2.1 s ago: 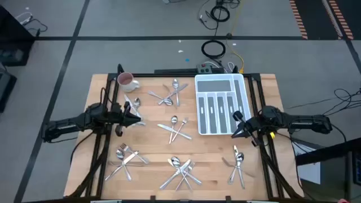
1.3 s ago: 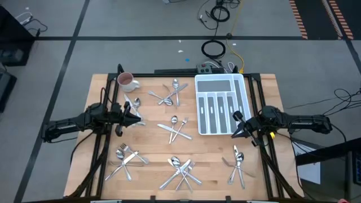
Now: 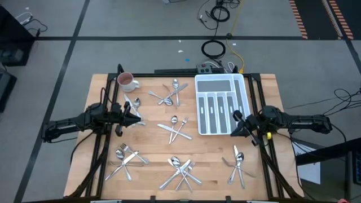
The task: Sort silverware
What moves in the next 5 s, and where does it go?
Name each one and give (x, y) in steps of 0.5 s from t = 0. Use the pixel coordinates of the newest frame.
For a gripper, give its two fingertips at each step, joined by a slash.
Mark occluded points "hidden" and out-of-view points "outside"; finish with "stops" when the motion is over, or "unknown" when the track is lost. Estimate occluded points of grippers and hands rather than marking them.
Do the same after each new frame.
robot's left gripper: (141, 120)/(141, 121) (142, 114)/(142, 116) (135, 104)/(135, 105) (131, 99)/(130, 100) (139, 121)/(139, 122) (149, 134)/(149, 136) (146, 148)/(145, 151) (135, 152)/(135, 155) (124, 164)/(124, 168) (126, 155)/(128, 165) (126, 157)/(126, 166)
robot's right gripper: (230, 135)/(230, 134) (229, 117)/(229, 117) (230, 106)/(230, 106) (231, 106)/(230, 105) (231, 106)/(230, 103) (228, 109)/(227, 105) stops

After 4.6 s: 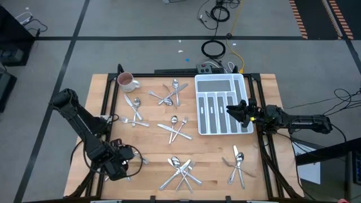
silver fork: (126, 165) (126, 165) (126, 165) (127, 163) (136, 153) (166, 122) (193, 101) (199, 111) (202, 116) stops
robot's left gripper: (126, 156)/(127, 166) (127, 159)/(127, 167) (128, 163)/(128, 171) (128, 164)/(128, 165) (137, 160)/(137, 160) (175, 106)/(175, 106) (200, 107)/(200, 107) (206, 118)/(206, 118) (204, 116)/(204, 116) (203, 119)/(203, 119) (205, 119)/(203, 119)

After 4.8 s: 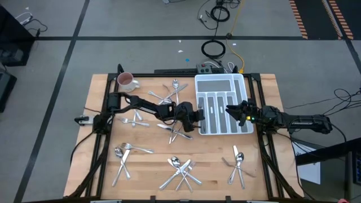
robot's left gripper: (204, 119)/(203, 119) (205, 119)/(203, 119) (206, 118)/(205, 118) (204, 113)/(203, 114) (203, 116)/(202, 117) (202, 117)/(201, 118) (206, 115)/(206, 116) (201, 113)/(201, 115) (175, 95)/(176, 96) (136, 100)/(138, 101) (137, 99)/(138, 99)

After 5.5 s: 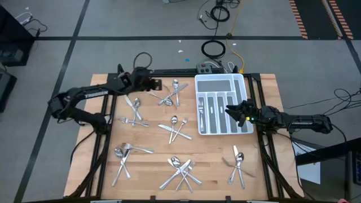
robot's left gripper: (160, 83)/(160, 83) (172, 85)/(172, 85) (170, 89)/(170, 89) (168, 86)/(168, 86) (174, 87)/(173, 87) (170, 88)/(168, 92) (167, 83)/(165, 88) (169, 88)/(167, 91) (167, 85)/(166, 86) (159, 76)/(159, 76) (159, 79)/(162, 81)

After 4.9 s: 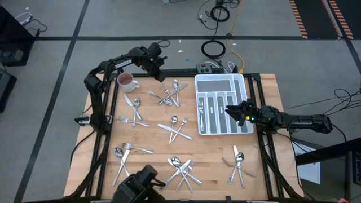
silver fork: (170, 96) (170, 96) (171, 95) (173, 90) (182, 90) (198, 104) (201, 111) (202, 112) (202, 114) stops
robot's left gripper: (159, 78)/(162, 80) (159, 82)/(162, 85) (163, 86)/(164, 87) (165, 80)/(165, 80) (174, 71)/(174, 71) (192, 88)/(192, 89) (199, 94)/(199, 94) (200, 96)/(200, 96) (201, 100)/(201, 100) stops

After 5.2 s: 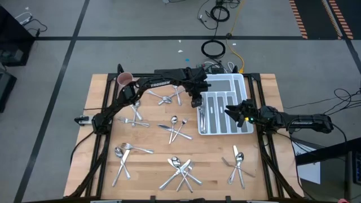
silver fork: (238, 168) (238, 168) (238, 168) (238, 168) (238, 168) (238, 168) (237, 168) (232, 142) (219, 120) (203, 109) (204, 109)
robot's left gripper: (201, 98)/(201, 101) (181, 71)/(184, 73) (173, 85)/(175, 87) (160, 73)/(162, 76) (144, 76)/(147, 80) (143, 78)/(146, 82) stops
robot's right gripper: (224, 110)/(226, 107) (224, 110)/(226, 107) (222, 125)/(223, 123) (234, 140)/(236, 134) (233, 163)/(236, 156) (229, 165)/(232, 159) (227, 164)/(227, 164) (226, 132)/(226, 132) (213, 103)/(213, 103) (197, 102)/(197, 102) (199, 101)/(199, 101)

